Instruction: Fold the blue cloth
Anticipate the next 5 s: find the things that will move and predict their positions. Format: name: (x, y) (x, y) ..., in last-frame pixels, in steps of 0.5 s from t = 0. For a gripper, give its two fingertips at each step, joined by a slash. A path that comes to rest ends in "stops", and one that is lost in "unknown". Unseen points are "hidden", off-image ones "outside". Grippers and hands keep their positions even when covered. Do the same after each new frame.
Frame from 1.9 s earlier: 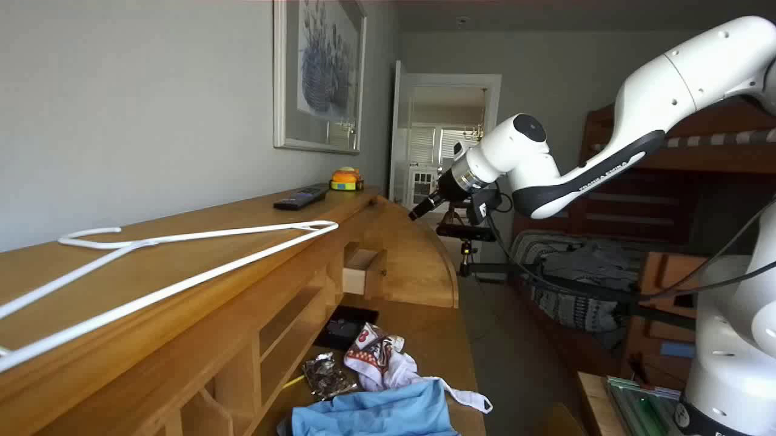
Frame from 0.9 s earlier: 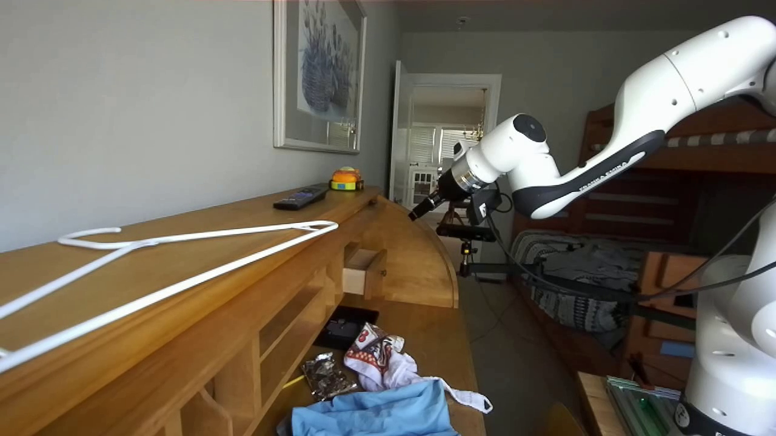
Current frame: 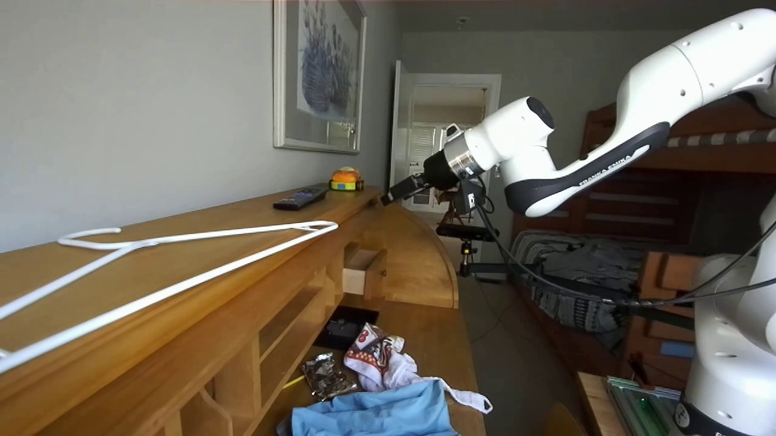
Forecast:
gripper: (401, 196)/(383, 202) (377, 235)/(366, 243) (408, 340)/(418, 367) (440, 389)/(455, 432) (405, 323)/(419, 351) (400, 320)/(428, 342) (409, 344)/(439, 374) (402, 369)/(428, 406) (387, 403)/outside (401, 419)/outside outside

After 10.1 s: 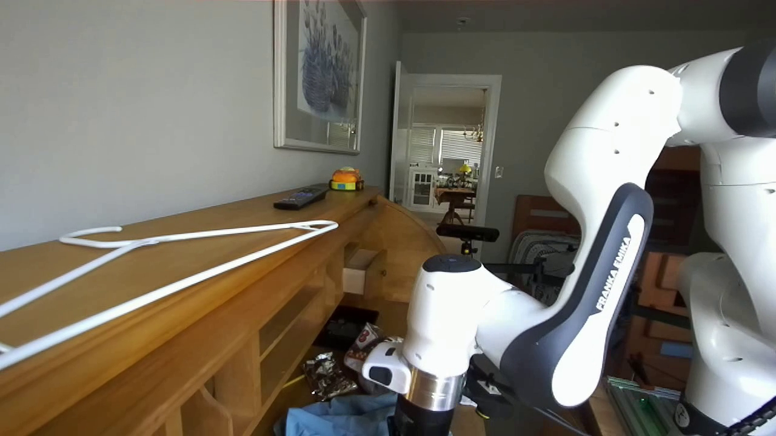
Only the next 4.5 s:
blue cloth: (363, 419) (342, 425) (360, 425) (367, 425) (372, 425) (382, 418) (382, 416) (376, 423) stops
gripper: outside outside (375, 393)/(376, 394) (425, 417)/(426, 417) (422, 412)/(423, 412) (422, 392)/(422, 392) (412, 386)/(412, 387) (408, 419)/(408, 420) (409, 421)/(408, 429) (399, 358)/(398, 385)

